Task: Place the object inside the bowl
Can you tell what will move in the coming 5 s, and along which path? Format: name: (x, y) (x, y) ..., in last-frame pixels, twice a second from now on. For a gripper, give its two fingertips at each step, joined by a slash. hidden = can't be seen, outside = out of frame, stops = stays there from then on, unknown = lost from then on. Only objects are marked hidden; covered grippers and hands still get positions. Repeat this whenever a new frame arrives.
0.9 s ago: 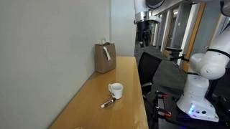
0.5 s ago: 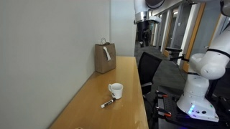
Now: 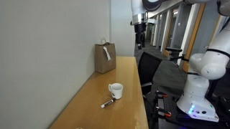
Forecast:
gripper: (143, 48)/(140, 49) (127, 58)/(127, 62) (119, 68)/(124, 72) (115, 74)/(123, 79) (114, 77)/(122, 82) (114, 78)/(122, 83) (109, 85)/(118, 90) (104, 96)/(113, 101) (98, 102)/(106, 107) (98, 104)/(102, 106) (98, 104)/(100, 105)

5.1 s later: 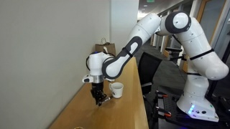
black and white marker: (105, 100) (100, 94) (104, 86) (109, 83) (114, 81) (118, 79) (117, 84) (116, 88) stops
gripper: (97, 104)/(100, 105) (91, 98)/(94, 99) (97, 87)/(99, 88) (104, 79)/(107, 80) (112, 75)/(115, 76) (116, 76)/(118, 77) (114, 80)/(116, 81) (109, 80)/(114, 82) (103, 78)/(113, 81) (101, 77)/(110, 80) (104, 76)/(110, 80)

